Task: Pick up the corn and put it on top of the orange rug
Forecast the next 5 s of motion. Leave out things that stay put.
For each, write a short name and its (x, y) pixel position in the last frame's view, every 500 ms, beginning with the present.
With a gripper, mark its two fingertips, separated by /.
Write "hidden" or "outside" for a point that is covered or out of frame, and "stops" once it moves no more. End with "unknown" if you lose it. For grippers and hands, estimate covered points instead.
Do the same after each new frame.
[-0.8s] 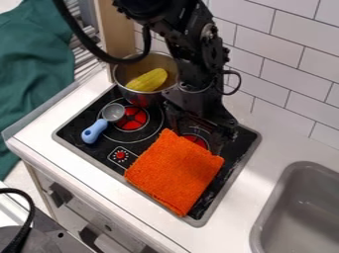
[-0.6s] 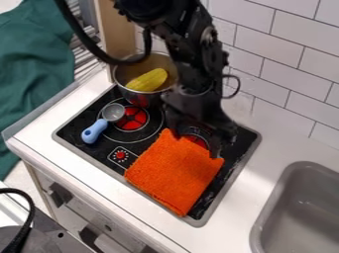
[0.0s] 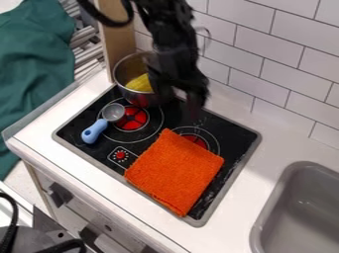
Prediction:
yellow corn cob: (147, 81) (147, 81) (147, 83) (147, 88) (152, 89) (158, 89) (165, 130) (169, 166) (170, 164) (172, 165) (174, 166)
steel pot: (148, 80) (148, 80) (149, 82) (150, 85) (150, 87) stops
black robot gripper: (161, 101)/(193, 118) (137, 66)/(164, 81) (133, 74)/(159, 87) (140, 82)/(163, 94) (147, 82)/(170, 95) (153, 83)/(177, 95) (160, 124)/(185, 137) (161, 158)/(187, 172) (163, 156)/(189, 170) (164, 154)/(194, 171) (164, 151)/(200, 173)

